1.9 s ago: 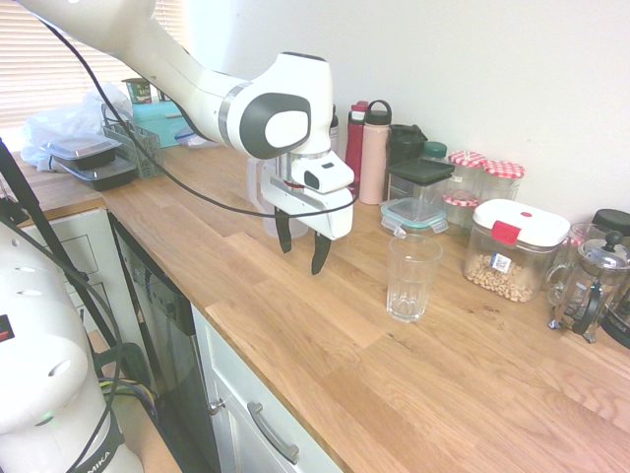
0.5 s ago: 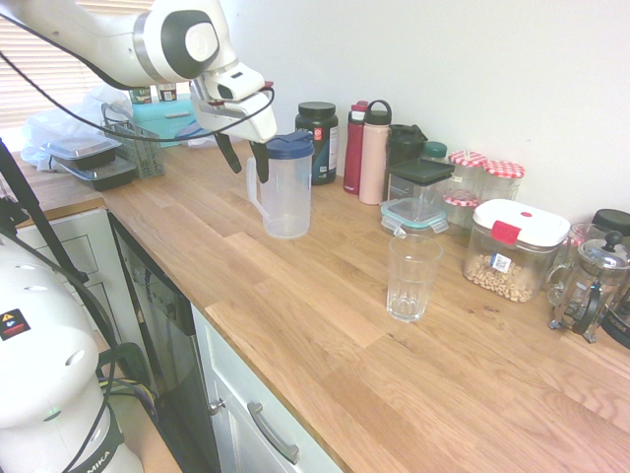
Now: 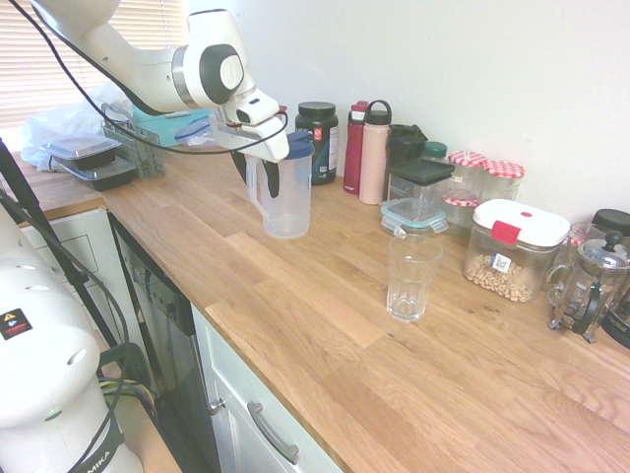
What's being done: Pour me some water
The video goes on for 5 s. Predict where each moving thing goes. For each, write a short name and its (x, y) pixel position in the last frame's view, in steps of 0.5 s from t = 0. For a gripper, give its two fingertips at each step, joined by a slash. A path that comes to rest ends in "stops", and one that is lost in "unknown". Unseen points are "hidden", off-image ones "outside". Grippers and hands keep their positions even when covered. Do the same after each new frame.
clear pitcher with blue lid: (283, 184) (283, 184) (274, 181) (263, 177) (253, 173) (259, 192) (284, 229) (321, 259) (360, 272) (399, 264) (430, 259)
gripper: (276, 190)/(252, 181) (271, 186)/(256, 180) (265, 182)/(261, 181) (260, 179)/(257, 178) (229, 172)/(226, 171) (232, 187)/(227, 185) (262, 245)/(255, 243) (297, 271)/(288, 270) (377, 270)/(367, 270) (427, 236)/(417, 236) (438, 218)/(429, 218)

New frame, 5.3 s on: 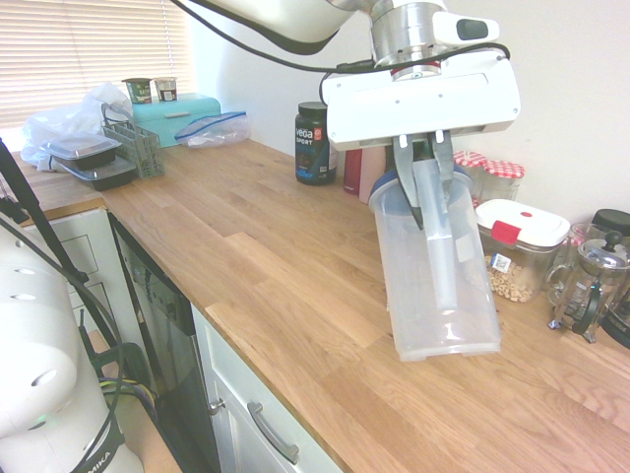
clear pitcher with blue lid: (434, 261) (431, 262) (435, 274) (437, 277) (439, 268) (416, 281) (372, 248) (327, 212) (291, 181) (283, 172) (282, 181)
gripper: (435, 213)/(426, 214) (433, 212)/(424, 213) (437, 224)/(428, 225) (439, 229)/(429, 230) (441, 227)/(431, 228) (406, 265)/(396, 264) (364, 289)/(357, 286) (306, 206)/(301, 205) (254, 178)/(250, 177) (263, 171)/(260, 170) (261, 181)/(258, 180)

